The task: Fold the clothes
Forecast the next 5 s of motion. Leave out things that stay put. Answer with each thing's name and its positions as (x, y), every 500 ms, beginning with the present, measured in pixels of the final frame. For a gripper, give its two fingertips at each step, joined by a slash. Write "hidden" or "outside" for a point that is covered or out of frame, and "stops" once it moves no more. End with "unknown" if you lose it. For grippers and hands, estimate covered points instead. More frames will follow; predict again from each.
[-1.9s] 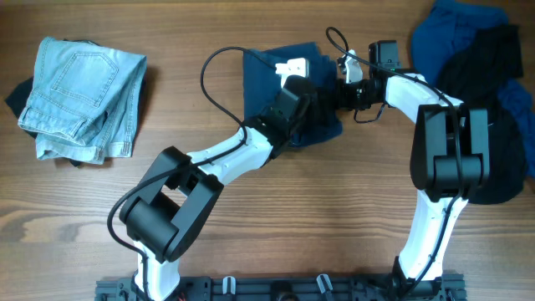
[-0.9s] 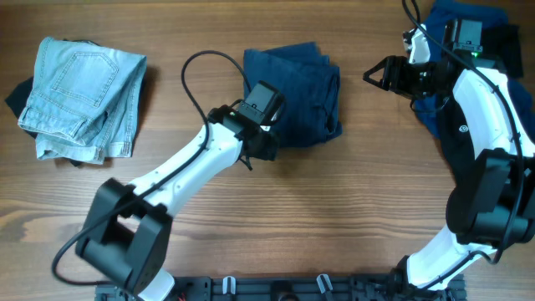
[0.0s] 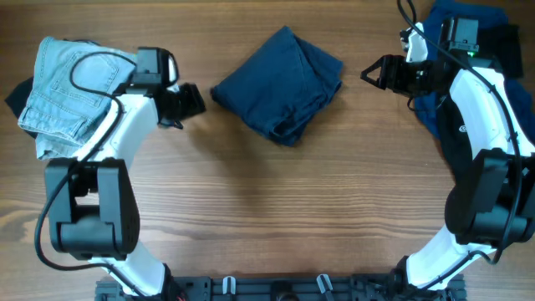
navy blue shorts: (281, 85) (281, 85) (284, 84) (287, 80) (288, 79) (288, 79) (281, 79) (263, 80) (215, 68) (108, 35) (97, 50)
robot's left gripper: (182, 112)/(204, 102) (200, 133)/(231, 125) (216, 100)/(230, 97) (223, 54)/(255, 61) (290, 85)/(314, 115) (286, 92)/(306, 122) (288, 94)/(289, 95) (248, 47)/(249, 48) (192, 51)/(193, 52) (54, 1)/(55, 2) (76, 28)/(77, 30)
robot's right gripper: (363, 75)/(381, 81) (343, 82)/(373, 86) (344, 82)/(375, 86) (364, 79)/(394, 89) (389, 80)/(417, 97) (389, 80)/(417, 97) (389, 80)/(417, 97) (388, 80)/(417, 97) (381, 80)/(410, 97) stops

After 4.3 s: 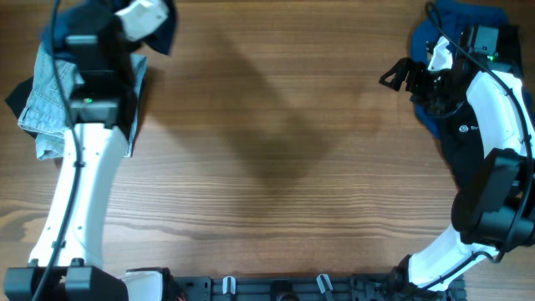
navy blue shorts: (113, 29) (101, 44) (90, 59) (85, 67) (85, 69) (86, 70) (86, 71) stops
robot's left gripper: outside (78, 16)/(79, 17) (82, 71)/(82, 72) (50, 67)/(83, 101) (132, 65)/(168, 84) (97, 91)/(133, 78) (97, 98)/(134, 83) (141, 108)/(142, 108) (79, 97)/(80, 96) (46, 128)/(67, 112) (47, 110)/(47, 110)

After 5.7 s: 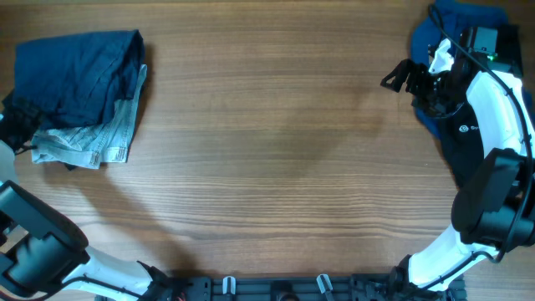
robot's left gripper: (12, 142)/(38, 110) (12, 106)/(51, 77) (135, 90)/(180, 93) (135, 90)/(181, 93) (144, 102)/(194, 123) (156, 142)/(204, 165) (155, 147)/(203, 165) (155, 156)/(199, 165) stops
robot's right gripper: (383, 83)/(411, 102) (407, 40)/(448, 41) (441, 35)/(500, 28) (435, 34)/(489, 29) (430, 35)/(481, 32) (430, 35)/(481, 32) (430, 35)/(481, 32) (430, 35)/(481, 32) (430, 35)/(481, 32) (415, 38)/(473, 26) (374, 149)/(420, 136)

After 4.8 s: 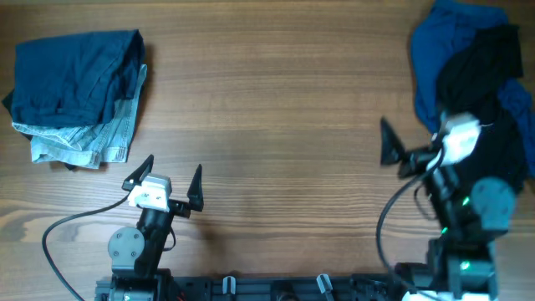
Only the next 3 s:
robot's right gripper: (383, 121)/(433, 108) (366, 160)/(409, 149) (374, 157)/(419, 149) stops

